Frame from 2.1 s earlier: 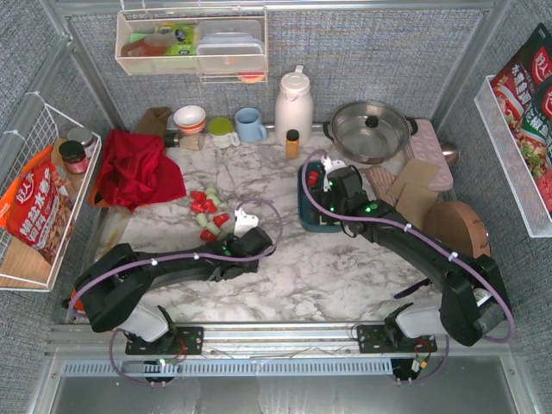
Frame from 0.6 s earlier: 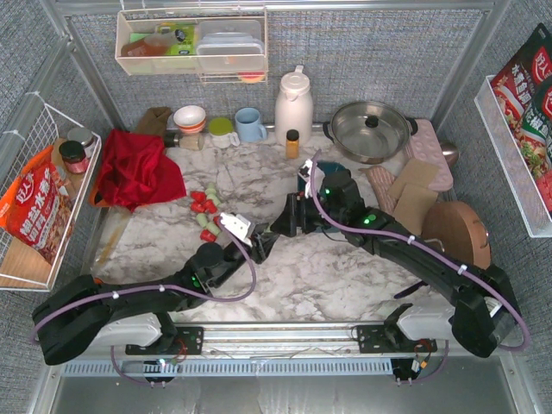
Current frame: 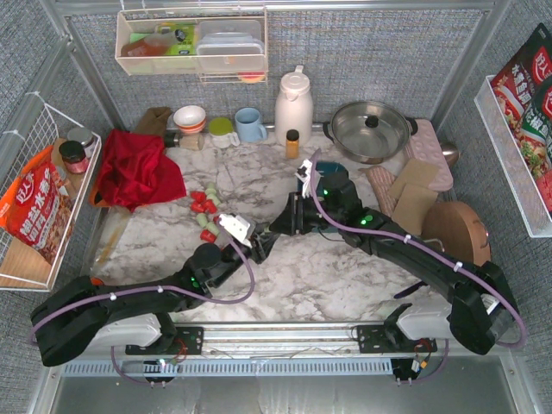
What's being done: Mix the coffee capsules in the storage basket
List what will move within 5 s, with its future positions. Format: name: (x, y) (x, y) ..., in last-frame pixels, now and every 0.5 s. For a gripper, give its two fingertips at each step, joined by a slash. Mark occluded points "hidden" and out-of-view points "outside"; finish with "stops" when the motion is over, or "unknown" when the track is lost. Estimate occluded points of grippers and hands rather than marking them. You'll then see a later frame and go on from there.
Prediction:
red coffee capsule: hidden hidden hidden hidden hidden hidden (253, 238) hidden hidden hidden (287, 233)
robot's left gripper: (270, 223)/(280, 231) (248, 216)/(275, 230) (205, 243)/(233, 237) (205, 261)/(224, 257) (210, 255)/(225, 253) (223, 255)/(230, 254) (248, 241)/(255, 244) (265, 234)/(272, 239) (268, 236)/(275, 241) (265, 233)/(273, 238) (243, 224)/(270, 237)
robot's right gripper: (270, 228)/(275, 226) (281, 218)/(287, 217) (320, 191)/(337, 189) (317, 193)/(336, 189) (313, 196)/(332, 192) (312, 198)/(330, 194) (286, 211)/(302, 204) (263, 233)/(276, 224) (261, 239)/(274, 231) (262, 237)/(269, 232) (283, 216)/(293, 211)

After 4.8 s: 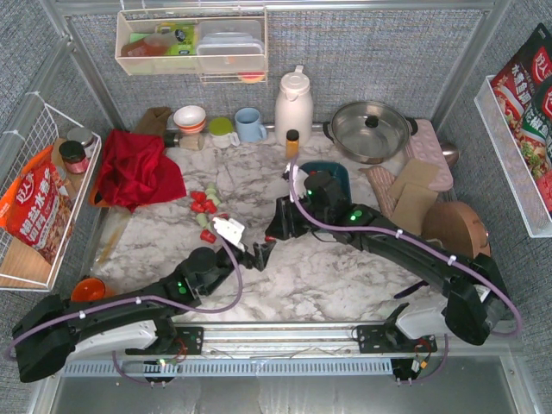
red coffee capsule: (270, 237) (317, 224) (340, 218) stops
robot's left gripper: (251, 225)/(275, 240) (225, 238)/(254, 240) (224, 250)/(252, 243) (225, 256)/(247, 248) (231, 252)/(245, 246) (236, 240)/(251, 236) (231, 252)/(245, 241) (238, 256)/(247, 247) (240, 248)/(250, 242) (253, 226)/(265, 225) (237, 247)/(253, 239)
robot's right gripper: (267, 232)/(275, 228) (323, 198)/(336, 194) (321, 195)/(343, 189) (317, 198)/(339, 191) (316, 199)/(337, 193) (310, 200)/(331, 193) (307, 201)/(327, 193) (306, 202)/(326, 195) (304, 202)/(324, 194) (298, 204)/(318, 195) (298, 205)/(317, 197)

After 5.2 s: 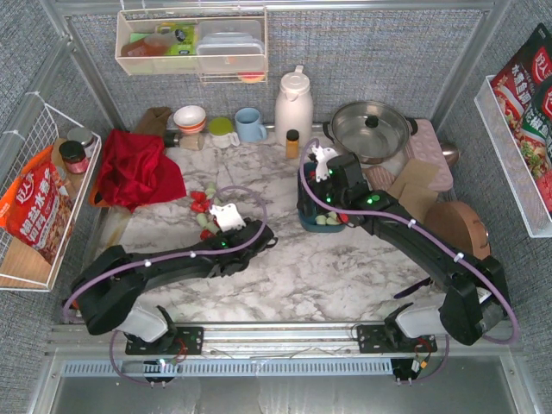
red coffee capsule: hidden hidden hidden hidden hidden hidden (268, 233) hidden hidden (271, 230) (289, 220)
robot's left gripper: (242, 246)/(258, 238) (238, 253)/(251, 246) (235, 249)/(251, 243) (234, 250)/(252, 248) (236, 245)/(250, 244) (243, 243)/(249, 243) (261, 236)/(268, 240) (270, 230)/(277, 235) (269, 229)/(276, 234) (251, 223)/(272, 233) (214, 233)/(244, 231)
robot's right gripper: (298, 205)/(318, 197) (299, 205)/(318, 197) (299, 205)/(319, 197) (298, 205)/(318, 197) (298, 206)/(318, 198) (298, 206)/(318, 198) (275, 219)/(292, 210) (265, 233)/(280, 224) (264, 233)/(272, 229) (266, 226)/(274, 223) (308, 198)/(319, 194)

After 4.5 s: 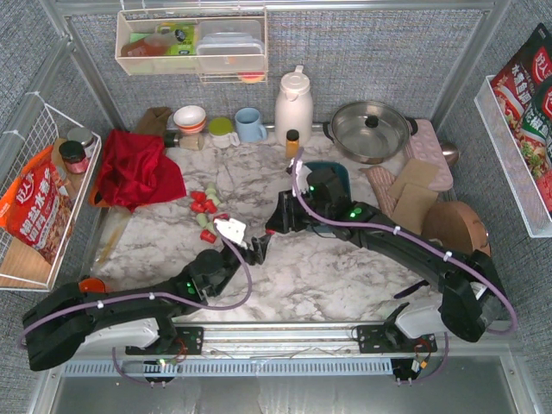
red coffee capsule: (271, 230) (290, 219) (308, 210) (311, 212) (313, 213) (314, 213) (314, 213) (314, 213) (314, 213) hidden hidden
red coffee capsule: hidden hidden hidden (342, 218) hidden (328, 210) (329, 210) (329, 210) (329, 210) hidden hidden
red coffee capsule: (208, 235) hidden hidden hidden hidden hidden hidden hidden hidden (258, 231) (266, 236)
pale green coffee capsule: (213, 228) hidden hidden hidden hidden hidden hidden hidden hidden hidden (223, 223)
red coffee capsule: (221, 220) (221, 220) (221, 220) (221, 220) (221, 220) (223, 219) (227, 216) (230, 211) stops
robot's left gripper: (250, 223)/(271, 233) (213, 234)/(242, 231) (199, 247)/(227, 236) (198, 249)/(225, 239) (192, 253)/(218, 242) (195, 243)/(216, 232) (202, 237)/(214, 228) (204, 241)/(212, 233) (211, 227)/(219, 222) (256, 230)/(264, 235) (266, 234)/(273, 241)
robot's right gripper: (267, 225)/(275, 222) (309, 197)/(321, 194) (317, 201)/(338, 195) (321, 211)/(341, 214) (309, 205)/(334, 209) (325, 199)/(354, 201) (342, 197)/(368, 205) (339, 197)/(366, 205) (325, 197)/(351, 201) (281, 214)/(302, 205) (268, 236)/(284, 227)

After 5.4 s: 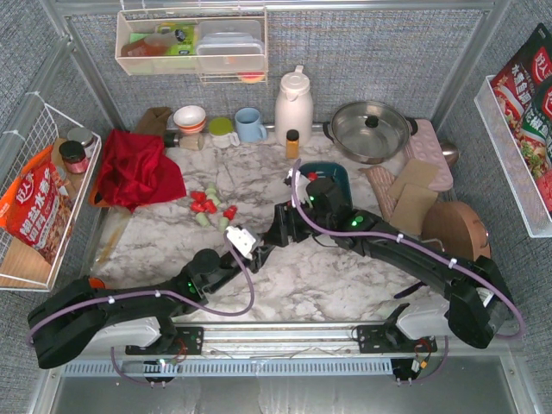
red coffee capsule: hidden (269, 242) hidden (329, 220) (324, 222) (324, 222) (324, 222) (324, 222) hidden hidden hidden
pale green coffee capsule: hidden hidden hidden hidden hidden hidden hidden (266, 230) (271, 227) hidden (276, 222)
robot's left gripper: (270, 234)/(277, 241) (264, 229)/(277, 240) (233, 224)/(262, 232) (209, 233)/(237, 228) (222, 228)/(242, 226) (230, 232)/(244, 232) (235, 237)/(246, 237) (259, 230)/(269, 235) (269, 222)/(279, 230) (270, 218)/(281, 226) (262, 213)/(287, 229)
robot's right gripper: (264, 240)/(278, 232) (266, 238)/(273, 234) (299, 207)/(310, 205) (316, 200)/(340, 196) (314, 202)/(338, 197) (310, 205)/(334, 200) (308, 206)/(332, 201) (288, 211)/(309, 206) (272, 222)/(286, 217) (270, 224)/(279, 221) (272, 224)/(276, 222)

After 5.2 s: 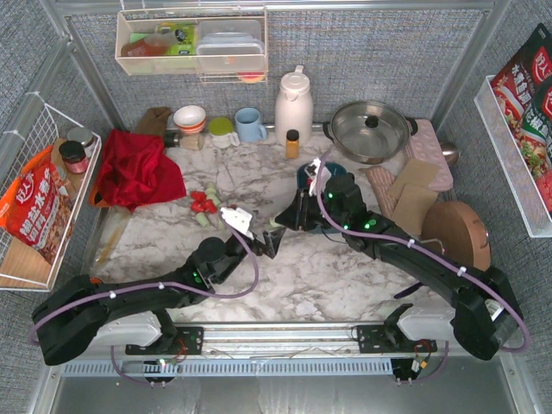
pale green coffee capsule: (276, 222) hidden hidden hidden hidden hidden hidden hidden hidden hidden (331, 197)
robot's left gripper: (258, 212)/(285, 227) (216, 221)/(244, 215) (207, 230)/(230, 224) (214, 222)/(229, 220) (217, 226)/(225, 225) (245, 224)/(253, 228) (272, 225)/(279, 231) (276, 223)/(283, 229) (262, 213)/(287, 231) (216, 217)/(246, 215) (186, 232)/(213, 221)
robot's right gripper: (277, 219)/(282, 217) (326, 187)/(334, 186) (319, 191)/(339, 188) (313, 192)/(333, 188) (311, 192)/(331, 188) (298, 198)/(316, 194) (271, 221)/(287, 213) (269, 228)/(282, 222) (272, 225)/(280, 221) (318, 193)/(330, 190) (314, 175)/(336, 171)

